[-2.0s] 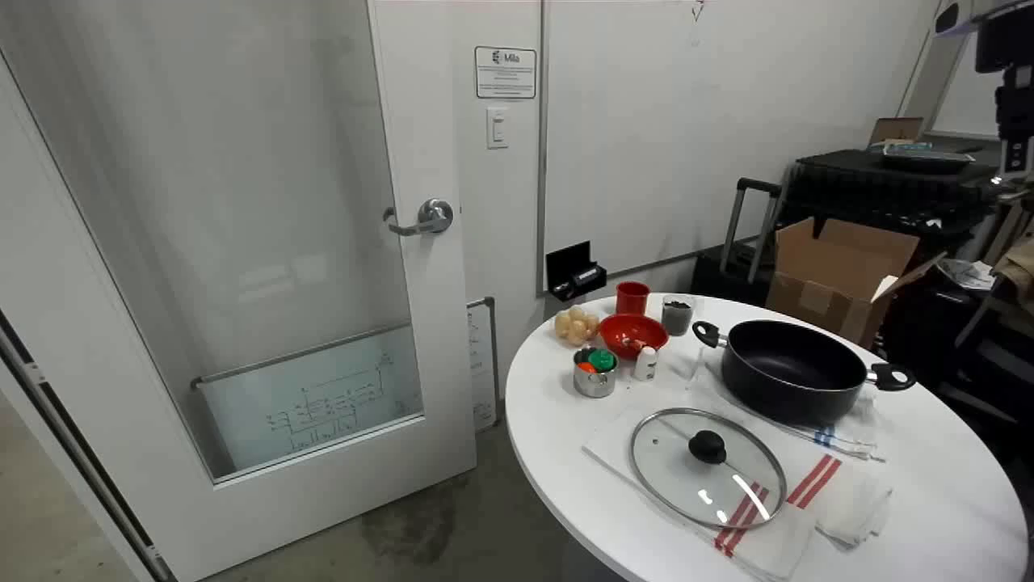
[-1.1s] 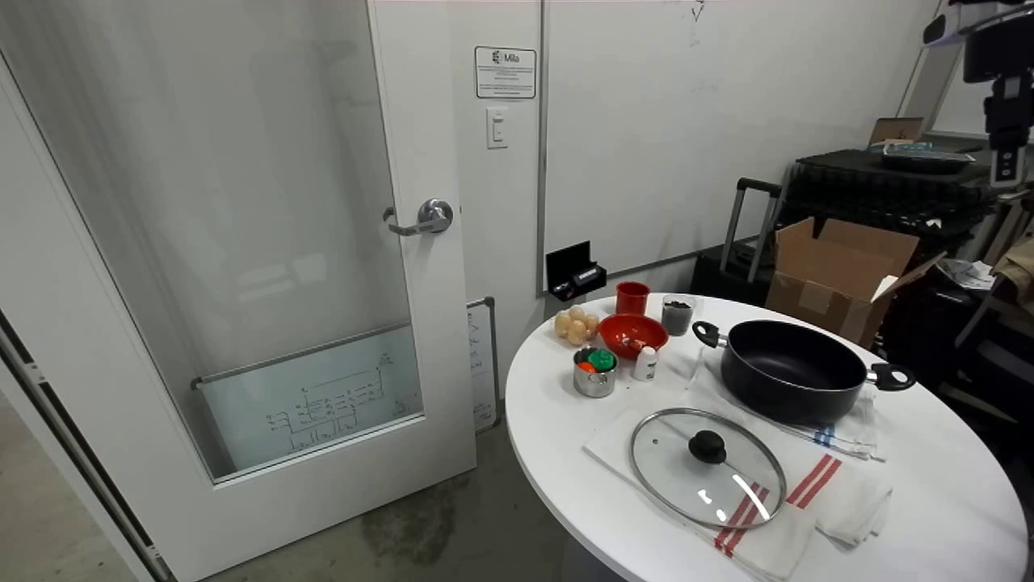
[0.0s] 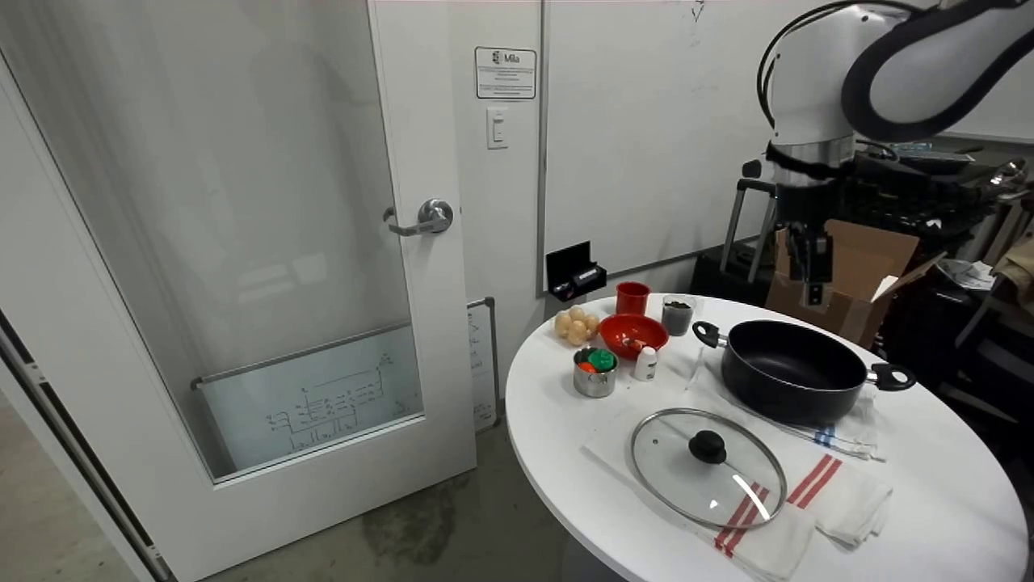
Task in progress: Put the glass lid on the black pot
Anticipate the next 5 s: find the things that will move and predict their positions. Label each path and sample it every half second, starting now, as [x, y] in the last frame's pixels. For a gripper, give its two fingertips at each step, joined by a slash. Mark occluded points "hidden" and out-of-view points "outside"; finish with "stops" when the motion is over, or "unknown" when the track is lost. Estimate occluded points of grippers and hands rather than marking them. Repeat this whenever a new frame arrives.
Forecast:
glass lid with black knob: [708, 467] [708, 467] [708, 467] [708, 467] [708, 467] [708, 467] [708, 467] [708, 467] [699, 447] [686, 417] [690, 359]
gripper: [796, 279]/[810, 305] [735, 325]/[751, 357] [705, 367]/[727, 402] [698, 409]/[730, 445] [697, 424]/[733, 461] [695, 423]/[732, 458] [696, 430]/[732, 463] [698, 437]/[718, 455] [695, 434]/[715, 452] [680, 392]/[698, 410] [687, 333]/[700, 350]

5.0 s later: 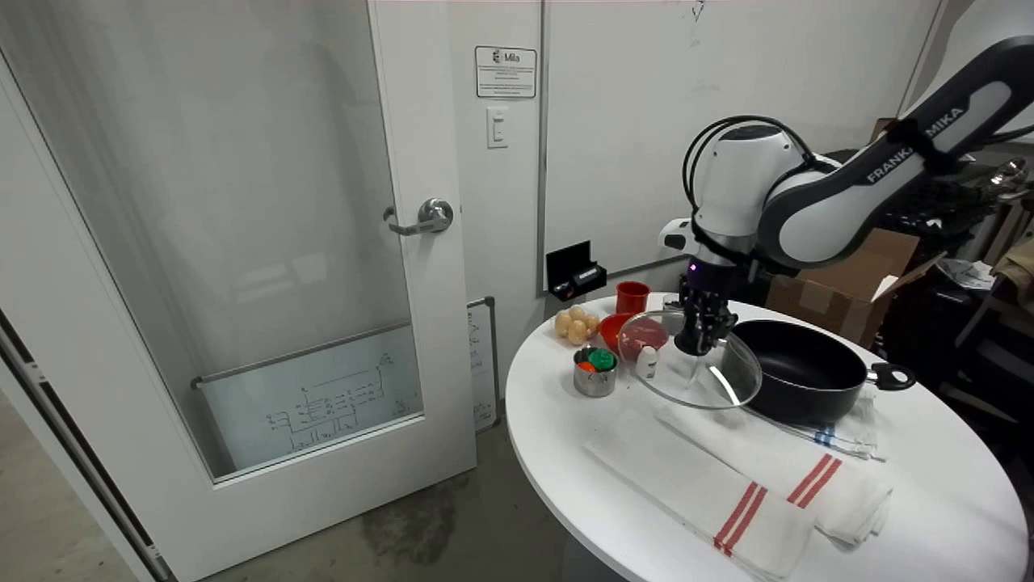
glass lid with black knob: [690, 359] [719, 329] [745, 321] [765, 321] [779, 325] [790, 329] [796, 336] [798, 345] stops
gripper: [687, 333]/[700, 350] [718, 304]/[725, 319] [749, 297]/[751, 310] [771, 300]/[770, 312] [785, 305]/[782, 315] [797, 310]/[791, 320] [803, 317]/[797, 326] [804, 325]/[799, 334] stops

